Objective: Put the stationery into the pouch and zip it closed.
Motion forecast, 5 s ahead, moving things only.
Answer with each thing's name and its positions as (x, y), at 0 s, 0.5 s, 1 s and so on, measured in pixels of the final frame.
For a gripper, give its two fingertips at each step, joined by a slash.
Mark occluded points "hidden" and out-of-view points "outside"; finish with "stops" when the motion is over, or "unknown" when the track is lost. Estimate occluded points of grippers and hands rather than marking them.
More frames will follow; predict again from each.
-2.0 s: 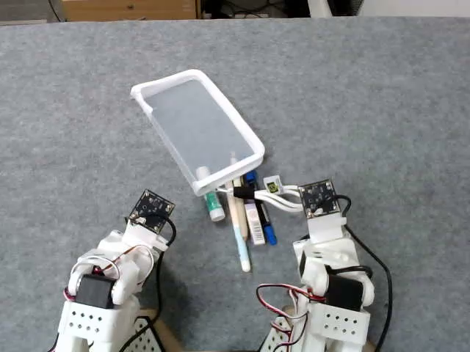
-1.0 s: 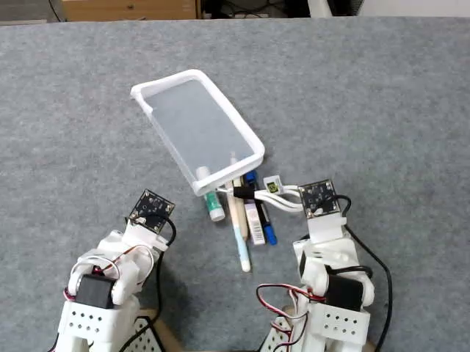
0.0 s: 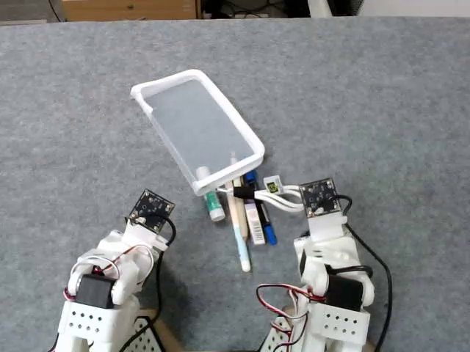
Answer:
white mesh zipper pouch: (198, 131) (198, 131) (198, 131) (198, 131) (198, 131) (198, 131) (198, 131) (197, 125) (195, 122) (191, 114) (183, 123)
blue and black marker: (259, 202) (259, 202) (259, 202) (259, 202) (259, 202) (259, 202) (259, 202) (256, 199) (253, 199) (239, 182) (206, 163)
left gripper: (140, 238)/(145, 241) (116, 222)/(121, 224) (90, 202)/(94, 202) (84, 202)/(99, 203) (82, 208)/(113, 209) (84, 215)/(120, 216) (87, 226)/(133, 230) (87, 226)/(134, 230) (87, 226)/(134, 230) (85, 222)/(133, 226) (77, 206)/(124, 206)
right gripper: (311, 228)/(317, 227) (324, 214)/(330, 213) (345, 202)/(352, 199) (337, 205)/(349, 200) (311, 196)/(330, 190) (250, 192)/(277, 181) (226, 199)/(263, 184) (234, 189)/(259, 177) (236, 180)/(245, 174) (218, 159)/(225, 154) (178, 156)/(185, 147)

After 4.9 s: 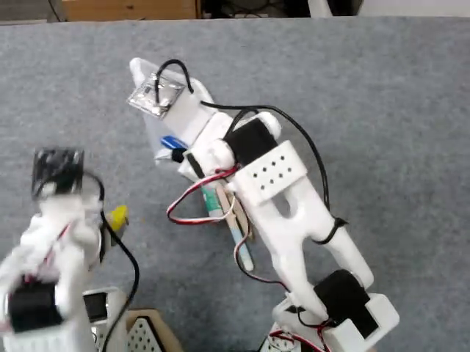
white mesh zipper pouch: (184, 120) (178, 137) (196, 135) (199, 134) (201, 136) stops
blue and black marker: (206, 161) (203, 169) (231, 201) (251, 211) (258, 218) hidden hidden (277, 200) (281, 200) stops
white eraser with barcode: hidden hidden (261, 223) (264, 229) (270, 249) stops
left gripper: (79, 205)/(126, 207) (68, 208)/(118, 201) (54, 211)/(100, 206) (55, 211)/(99, 207) (59, 211)/(100, 209) (62, 208)/(101, 206) (63, 206)/(101, 205) (63, 206)/(101, 205) (65, 207)/(103, 207) (66, 208)/(107, 209) (65, 208)/(117, 208)
right gripper: (178, 155)/(186, 146) (175, 163)/(182, 153) (217, 185)/(224, 179) (234, 202)/(246, 193) (234, 213)/(259, 193) (227, 212)/(255, 189) (224, 212)/(256, 188) (227, 208)/(266, 185) (226, 207)/(262, 185) (224, 203)/(247, 188) (214, 195)/(222, 188)

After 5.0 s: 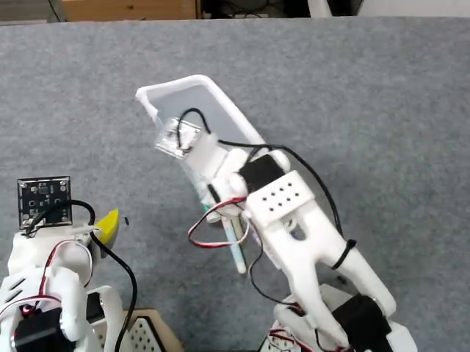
white mesh zipper pouch: (203, 137) (195, 139) (184, 150) (181, 160) (181, 160) (181, 160) (182, 161) (184, 163) (188, 172) (187, 187) (183, 202)
left gripper: (65, 208)/(117, 208) (57, 203)/(116, 201) (60, 202)/(131, 198) (70, 190)/(137, 185) (74, 180)/(137, 175) (77, 175)/(139, 169) (80, 174)/(142, 171) (88, 173)/(147, 177) (80, 169)/(146, 181) (87, 173)/(139, 181) (98, 179)/(131, 180)
right gripper: (214, 195)/(222, 188) (183, 172)/(189, 166) (162, 163)/(167, 156) (149, 175)/(154, 168) (148, 175)/(153, 168) (148, 177)/(152, 171) (150, 180)/(154, 173) (152, 181)/(156, 174) (148, 192)/(152, 185) stops

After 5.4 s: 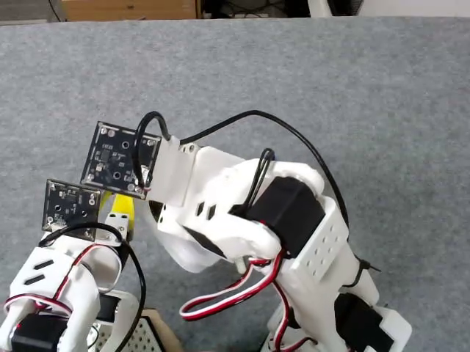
white mesh zipper pouch: (181, 214) (176, 199) (171, 185) (168, 181) (166, 180) (166, 182) (166, 183) (182, 224) stops
green and white glue stick: hidden hidden hidden hidden (204, 197) (200, 203) stops
left gripper: (107, 183)/(125, 180) (104, 184)/(115, 182) (101, 184)/(106, 184) (100, 184)/(104, 184) (100, 184)/(104, 184) (100, 184)/(104, 184) (100, 184)/(104, 184) (98, 183)/(102, 183) (100, 186)/(105, 185) (104, 198)/(109, 199) (103, 198)/(109, 199)
right gripper: (145, 194)/(150, 187) (172, 202)/(176, 196) (198, 211)/(203, 204) (210, 213)/(214, 206) (218, 213)/(222, 206) (219, 215)/(224, 209) (219, 215)/(223, 208) (229, 217)/(252, 170) (216, 251)/(244, 199) (222, 259)/(253, 213) (229, 252)/(259, 215)

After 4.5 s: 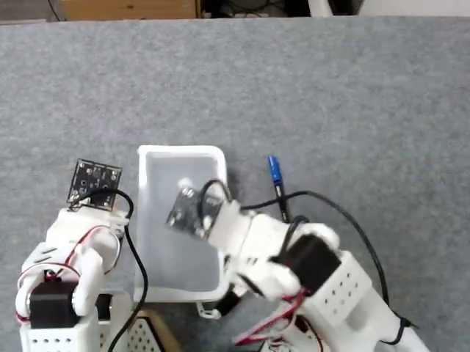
white mesh zipper pouch: (182, 224) (182, 224) (182, 224) (182, 224) (179, 222) (162, 213) (155, 178) (160, 154) (171, 157) stops
left gripper: (104, 198)/(109, 199) (103, 198)/(109, 199) (103, 199)/(108, 199) (102, 199)/(108, 199) (102, 199)/(108, 199) (98, 198)/(113, 203) (91, 197)/(134, 205) (89, 197)/(151, 209) (94, 196)/(156, 209) (102, 190)/(161, 196) (113, 176)/(171, 183)
right gripper: (222, 259)/(253, 213) (229, 252)/(259, 215) (235, 244)/(264, 218) (242, 234)/(268, 217) (243, 222)/(255, 214) (237, 179)/(244, 174) (237, 119)/(246, 112) (241, 77)/(252, 69) (237, 72)/(248, 64) (225, 74)/(237, 66) (224, 70)/(237, 61)

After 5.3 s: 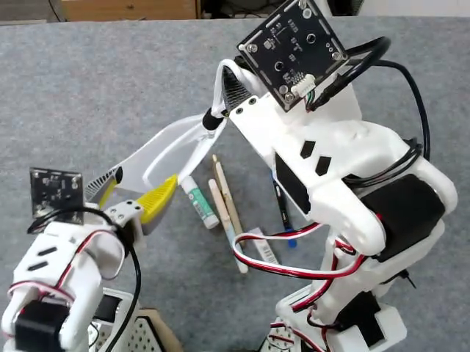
white mesh zipper pouch: (167, 156) (159, 162) (152, 167) (162, 164) (167, 165) (159, 177) (146, 154) (144, 144) (147, 153) (156, 174) (158, 178)
left gripper: (120, 167)/(177, 175) (119, 166)/(168, 173) (107, 166)/(143, 171) (101, 182)/(146, 187) (100, 193)/(147, 197) (100, 193)/(131, 196) (89, 184)/(100, 186) (81, 174)/(90, 180) (85, 177)/(94, 182) (97, 187)/(105, 191) (99, 188)/(107, 192)
right gripper: (224, 67)/(236, 58) (224, 67)/(236, 58) (224, 67)/(236, 58) (227, 64)/(239, 54) (229, 61)/(241, 51) (235, 60)/(246, 51) (238, 71)/(249, 61) (236, 104)/(258, 87) (226, 158)/(258, 127) (188, 210)/(215, 165) (175, 216)/(198, 169)

